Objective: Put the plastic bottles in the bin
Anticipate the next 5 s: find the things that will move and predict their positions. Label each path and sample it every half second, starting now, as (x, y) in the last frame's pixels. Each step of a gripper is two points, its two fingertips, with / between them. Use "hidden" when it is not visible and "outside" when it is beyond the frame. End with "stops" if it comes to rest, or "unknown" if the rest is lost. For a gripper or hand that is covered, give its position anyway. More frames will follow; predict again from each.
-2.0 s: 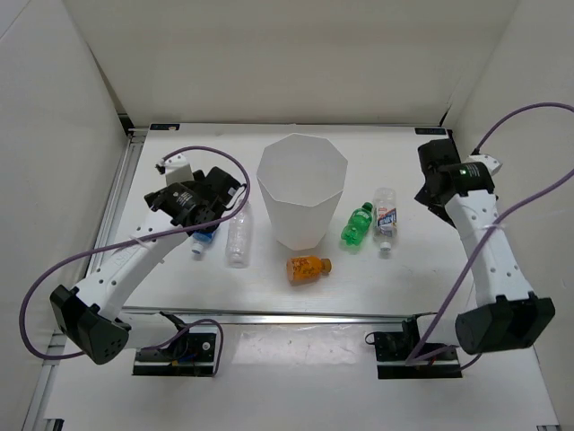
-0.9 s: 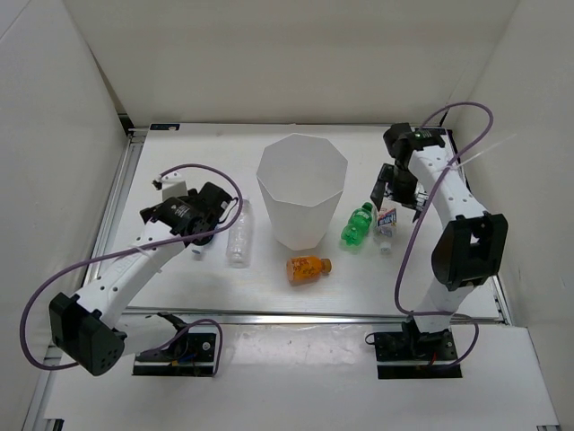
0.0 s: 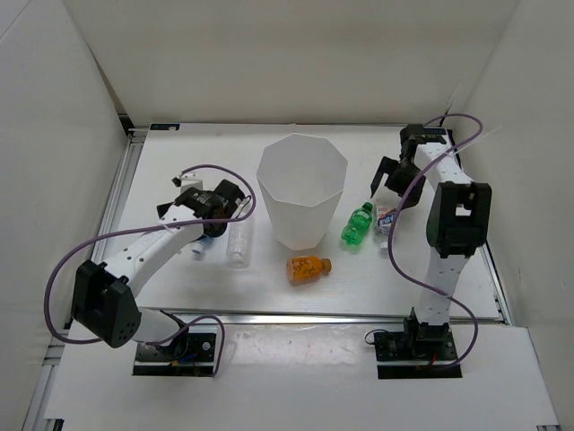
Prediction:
clear bottle with white, blue and orange label: (386, 220) (390, 218) (411, 161) (340, 138) (312, 174) (302, 205) stops
green bottle: (357, 225) (357, 225) (357, 225) (357, 225) (357, 225) (357, 225) (359, 222) (368, 208) (357, 90) (293, 187) (286, 196)
robot's left gripper: (165, 237)/(195, 228) (169, 235)/(198, 228) (176, 229)/(204, 219) (170, 227)/(197, 212) (162, 224)/(190, 208) (161, 225)/(189, 211) (161, 228)/(190, 214) (163, 229)/(191, 215) (168, 232)/(196, 219) (161, 226)/(190, 213) (180, 215)/(207, 206)
robot's right gripper: (373, 198)/(400, 210) (390, 202)/(402, 210) (418, 140)/(433, 153) (342, 74)/(359, 79) (339, 94)/(368, 105) (376, 180)/(397, 201) (349, 205)/(371, 223) (359, 209)/(375, 220) (337, 65)/(354, 73) (304, 109)/(330, 118) (313, 99)/(338, 109)

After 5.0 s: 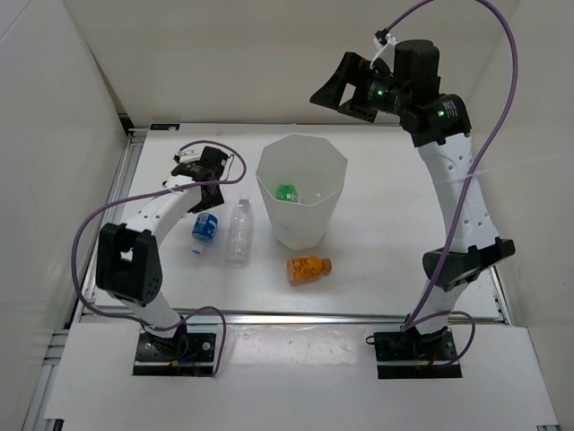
clear bottle with blue label: (205, 224) (209, 221) (205, 204) (216, 97) (293, 143) (309, 184) (311, 206) stops
clear unlabelled bottle: (239, 232) (239, 232) (239, 232) (239, 232) (239, 232) (239, 232) (239, 232) (239, 232) (219, 162) (257, 146) (307, 173)
robot's left gripper: (178, 215)/(206, 206) (192, 219)/(217, 212) (194, 214)/(214, 207) (198, 96)/(220, 82) (289, 134)/(313, 131) (213, 152)/(242, 144) (220, 224)/(245, 217) (232, 241)/(253, 235) (216, 205)/(229, 200) (268, 100)/(282, 100) (249, 136)/(279, 136)
robot's right gripper: (313, 98)/(338, 107) (335, 104)/(359, 115) (346, 107)/(371, 119) (342, 117)/(366, 130) (341, 126)/(366, 139) (344, 131)/(368, 144) (345, 132)/(369, 145) (345, 133)/(370, 145) (346, 135)/(370, 147) (345, 138)/(370, 151) (351, 171)/(377, 179)

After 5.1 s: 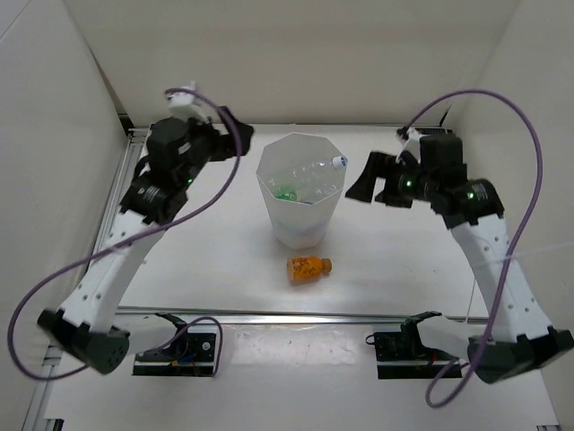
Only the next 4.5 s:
orange bottle: (308, 268) (308, 268) (308, 270) (304, 272) (300, 273) (296, 253) (291, 222) (290, 142) (283, 189) (283, 189)
robot's left gripper: (221, 131)/(253, 128) (172, 177)/(203, 165) (163, 201)/(195, 188) (157, 219)/(190, 206) (156, 222)/(189, 210) (158, 226)/(190, 214) (156, 225)/(189, 213) (162, 217)/(193, 205) (163, 215)/(194, 203) (148, 222)/(178, 204)
robot's right gripper: (347, 193)/(374, 197) (330, 279)/(351, 253) (310, 281)/(325, 253) (299, 273)/(315, 248) (290, 265)/(296, 256) (293, 286)/(305, 269) (298, 283)/(310, 267) (282, 142)/(303, 129) (291, 162)/(320, 148) (370, 147)/(400, 159)

